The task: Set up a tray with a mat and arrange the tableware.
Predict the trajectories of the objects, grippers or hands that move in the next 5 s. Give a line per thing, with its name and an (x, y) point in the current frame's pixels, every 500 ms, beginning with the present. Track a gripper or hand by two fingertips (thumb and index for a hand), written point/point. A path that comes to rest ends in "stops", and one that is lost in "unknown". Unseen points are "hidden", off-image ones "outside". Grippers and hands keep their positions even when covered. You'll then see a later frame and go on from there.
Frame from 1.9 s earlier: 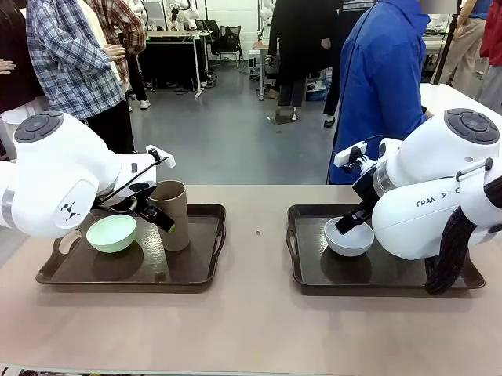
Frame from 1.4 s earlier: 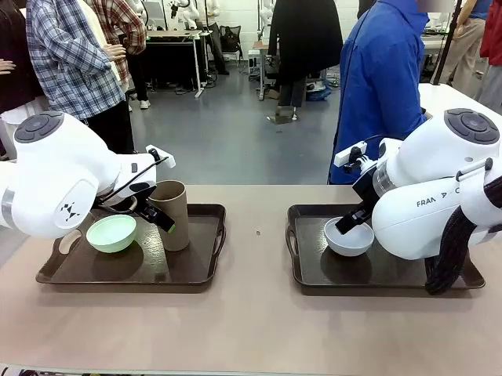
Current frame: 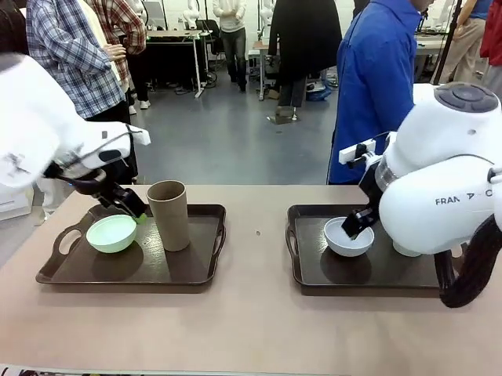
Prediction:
beige cloth mat: hidden hidden (428, 123) (420, 124) (407, 129) (380, 131) (356, 136) (353, 147) (353, 155) (355, 160) (354, 162)
hand on the left: outside outside (428, 112)/(437, 126) (423, 114)/(431, 129) (405, 119)/(412, 133) (371, 124)/(376, 136) (342, 128)/(344, 139) (333, 138)/(330, 147) (328, 145)/(323, 152) stops
hand on the right: outside outside (420, 110)/(429, 117) (419, 113)/(430, 120) (411, 117)/(420, 124) (387, 120)/(393, 127) (367, 128)/(374, 134) (370, 141)/(378, 147) (375, 150)/(384, 156) (379, 155)/(389, 160) (378, 157)/(388, 162)
robot's left gripper: (142, 220)/(113, 205) (101, 226)/(70, 213) (47, 240)/(32, 246) outside (5, 217)/(18, 244) (33, 219)/(37, 240) (26, 226)/(26, 245) stops
robot's right gripper: (383, 219)/(351, 235) (386, 266)/(346, 275) (497, 215)/(466, 202) outside outside outside outside stops

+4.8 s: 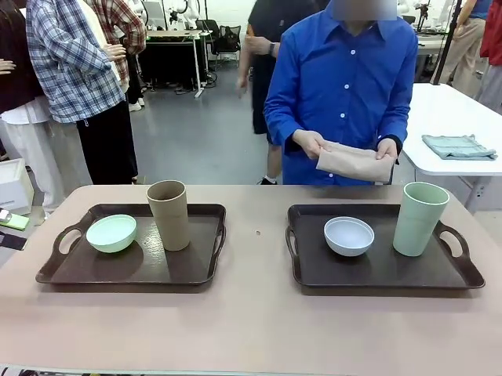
beige cloth mat: (355, 162) (353, 162) (340, 157) (347, 155) (336, 153) (336, 154) (341, 157) (345, 159) (346, 161) (345, 161) (351, 157)
hand on the left: (329, 147)/(323, 155) (332, 145)/(322, 154) (319, 136)/(311, 150) (324, 132)/(321, 144) (336, 120)/(332, 129) (343, 119)/(341, 128) (349, 120)/(349, 129) (356, 122)/(357, 131) (357, 123)/(358, 132) (352, 123)/(354, 132) (342, 128)/(345, 137)
hand on the right: (379, 157)/(389, 162) (376, 157)/(387, 163) (361, 148)/(373, 155) (367, 150)/(378, 160) (368, 150)/(376, 166) (363, 140)/(371, 157) (357, 128)/(367, 144) (351, 115)/(362, 132) (353, 116)/(363, 131) (357, 120)/(365, 134) (368, 123)/(371, 135)
robot's left gripper: (26, 227)/(25, 245) (26, 227)/(25, 245) (26, 223)/(24, 241) (53, 143)/(36, 162) (175, 131)/(138, 139) (233, 161)/(194, 164) (230, 156)/(191, 159) (254, 149)/(217, 152) (312, 157)/(275, 156) (325, 182)/(291, 172) (337, 184)/(303, 176)
robot's right gripper: outside outside outside outside outside outside outside outside outside (469, 181)/(488, 205) (446, 193)/(465, 212)

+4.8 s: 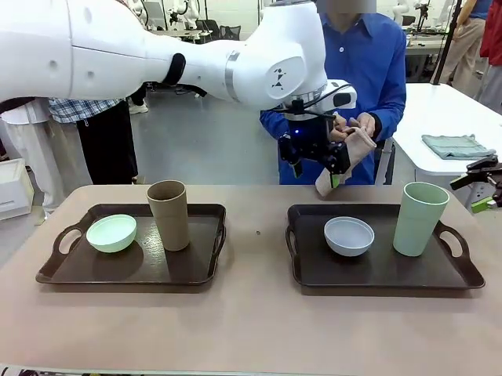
light blue bowl: (349, 236) (349, 236) (349, 236) (349, 236) (349, 236) (349, 236) (349, 236) (349, 236) (345, 234) (342, 233) (345, 220)
tall green cup: (419, 219) (419, 219) (418, 219) (417, 220) (413, 218) (408, 217) (407, 217) (406, 217) (406, 217) (407, 216) (422, 198)
beige cloth mat: (345, 161) (361, 153) (361, 151) (357, 148) (341, 128) (339, 119) (340, 141) (347, 146) stops
hand on the left: (347, 124)/(351, 132) (333, 136)/(336, 143) (326, 122)/(329, 130) (323, 108)/(327, 117) (330, 92)/(334, 100) (335, 87)/(342, 94) (347, 90)/(353, 100) (355, 105)/(355, 114) (355, 105)/(356, 114) (354, 105)/(356, 114) (339, 117)/(342, 127)
hand on the right: (360, 124)/(367, 136) (380, 123)/(378, 133) (387, 130)/(386, 142) (387, 139)/(389, 150) (365, 120)/(362, 133) (359, 97)/(350, 111) (360, 102)/(356, 112) (362, 103)/(361, 113) (360, 104)/(359, 114) (359, 105)/(357, 115) (372, 109)/(369, 119)
robot's left gripper: (334, 185)/(300, 176) (340, 192)/(305, 186) (346, 205)/(309, 200) (346, 215)/(310, 210) (350, 225)/(314, 222) (343, 229)/(308, 227) (346, 232)/(312, 232) (325, 232)/(320, 231) (326, 234)/(317, 232) (321, 231)/(320, 231) (321, 228)/(319, 228)
robot's right gripper: (454, 188)/(473, 208) (435, 200)/(455, 218) (420, 210)/(441, 227) (413, 216)/(435, 233) (403, 216)/(424, 232) (395, 215)/(416, 230) (394, 216)/(416, 230) (398, 222)/(402, 226) (398, 224)/(399, 225) (396, 220)/(405, 227) (401, 206)/(421, 221)

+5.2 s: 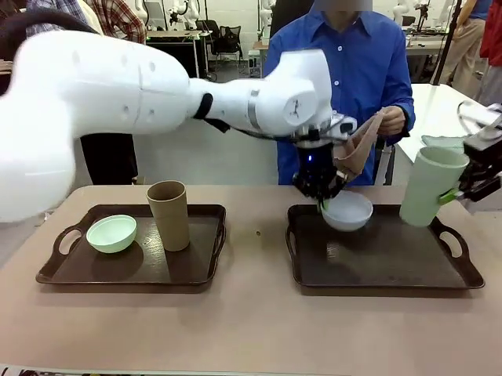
light blue bowl: (347, 211) (356, 159) (354, 159) (353, 159) (353, 159) (353, 159) (353, 159) (353, 159) (353, 159) (350, 163) (342, 186)
tall green cup: (431, 186) (461, 150) (463, 146) (464, 145) (464, 144) (464, 144) (464, 144) (464, 144) (464, 144) (460, 152) (447, 172)
beige cloth mat: (353, 147) (344, 141) (350, 159) (361, 189) (373, 228) (386, 266) (385, 263) (384, 261) stops
hand on the left: (329, 125)/(333, 135) (284, 99)/(286, 108) (287, 122)/(290, 132) (295, 158)/(293, 174) (307, 202)/(296, 228) (318, 247)/(299, 282) (308, 226)/(292, 252) (298, 206)/(286, 222) (287, 186)/(279, 192) (273, 185)/(267, 191) (275, 184)/(270, 191)
hand on the right: (381, 111)/(377, 121) (419, 94)/(414, 107) (430, 112)/(426, 122) (444, 151)/(447, 163) (460, 205)/(472, 220) (476, 258)/(497, 277) (455, 234)/(472, 247) (435, 209)/(447, 218) (414, 184)/(422, 189) (382, 182)/(387, 188) (376, 182)/(381, 189)
robot's left gripper: (324, 213)/(322, 213) (329, 160)/(328, 160) (325, 159)/(324, 159) (326, 159)/(324, 159) (326, 159)/(324, 159) (326, 159)/(324, 159) (326, 159)/(324, 159) (326, 159)/(324, 159) (326, 159)/(324, 159) (326, 159)/(324, 159) (315, 187)/(314, 187)
robot's right gripper: (414, 186)/(437, 203) (441, 148)/(471, 171) (441, 145)/(473, 167) (443, 143)/(476, 166) (442, 143)/(475, 166) (442, 143)/(475, 166) (442, 143)/(475, 166) (442, 143)/(475, 166) (442, 143)/(475, 166) (442, 143)/(474, 166) (429, 173)/(455, 195)

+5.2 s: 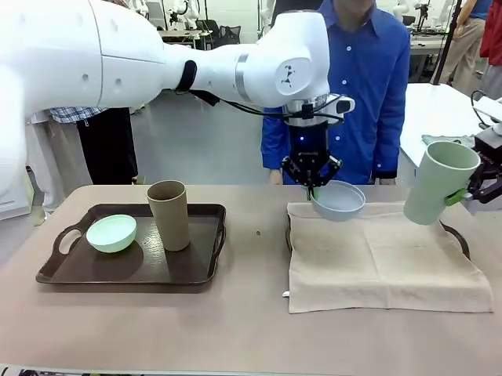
light blue bowl: (338, 201) (338, 215) (337, 224) (337, 231) stops
tall green cup: (439, 183) (423, 198) (417, 209) (414, 213) stops
hand on the left: (281, 183)/(276, 191) (280, 184)/(275, 192) (271, 185)/(267, 193) outside outside (362, 180)/(358, 187) (392, 170)/(390, 177) (430, 156)/(430, 164) (468, 143)/(470, 151) (472, 138)/(475, 148) (469, 136)/(471, 146)
hand on the right: (380, 183)/(386, 190) (379, 183)/(385, 190) (366, 183)/(372, 190) outside outside outside outside outside outside outside outside
robot's left gripper: (314, 198)/(312, 198) (317, 211)/(316, 211) (316, 222)/(314, 222) (318, 226)/(316, 226) (321, 227)/(315, 226) (334, 228)/(304, 220) (334, 218)/(305, 215) (319, 208)/(288, 205) (294, 190)/(262, 182) (265, 153)/(232, 140) (264, 151)/(230, 139)
robot's right gripper: (421, 180)/(446, 201) (407, 195)/(429, 215) (402, 208)/(422, 228) (401, 211)/(420, 229) (399, 212)/(421, 232) (403, 209)/(423, 229) (426, 210)/(447, 230) (464, 202)/(480, 216) (497, 183)/(490, 191) outside/(491, 162) outside/(493, 158)

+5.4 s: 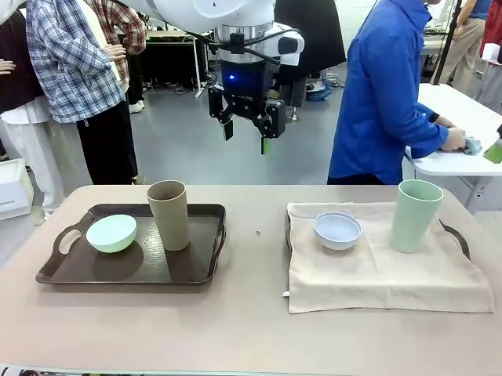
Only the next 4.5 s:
teal cloth mat: (457, 143) (444, 115) (442, 117) (434, 122) (413, 125) (382, 128) (358, 135) (337, 136) (303, 134) (262, 131)
hand on the left: (466, 134)/(468, 145) (453, 108)/(456, 118) (443, 107)/(445, 119) (428, 111)/(431, 125) (404, 114)/(407, 127) (371, 117)/(370, 129) (345, 120)/(338, 132) (326, 120)/(316, 128) (294, 117)/(286, 123) (255, 116)/(249, 119)
hand on the right: (447, 124)/(457, 131) (431, 102)/(444, 105) (432, 103)/(444, 107) (432, 110)/(444, 116) (416, 114)/(425, 120) (390, 117)/(398, 123) (372, 125)/(381, 132) (355, 131)/(363, 140) (321, 130)/(327, 140) (279, 126)/(284, 136)
robot's left gripper: (264, 151)/(230, 139) (264, 151)/(230, 139) (248, 127)/(215, 117) (167, 116)/(134, 123) (86, 112)/(60, 139) (72, 102)/(55, 139) (67, 102)/(49, 139) (22, 90)/(14, 136) outside outside
robot's right gripper: outside/(492, 159) outside/(492, 159) outside outside outside outside outside outside outside outside

